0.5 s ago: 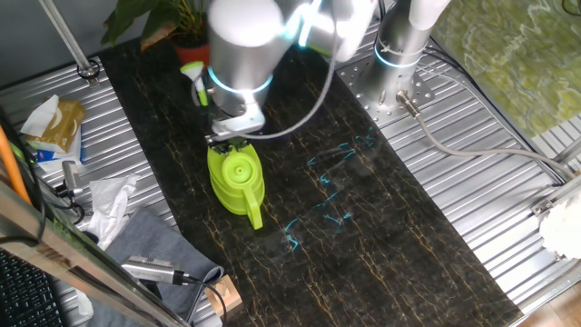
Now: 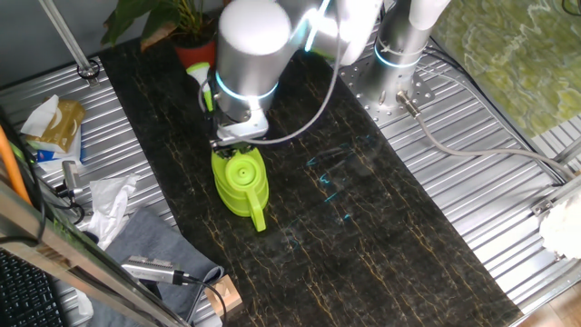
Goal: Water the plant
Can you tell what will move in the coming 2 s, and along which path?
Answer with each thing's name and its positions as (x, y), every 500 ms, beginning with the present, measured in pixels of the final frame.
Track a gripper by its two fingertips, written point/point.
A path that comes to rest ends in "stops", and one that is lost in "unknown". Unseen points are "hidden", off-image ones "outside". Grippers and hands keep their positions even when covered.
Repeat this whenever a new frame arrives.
gripper: (238, 158)/(230, 160) (243, 156)/(227, 160) (243, 154)/(226, 159) (247, 147)/(222, 154) (243, 139)/(224, 142)

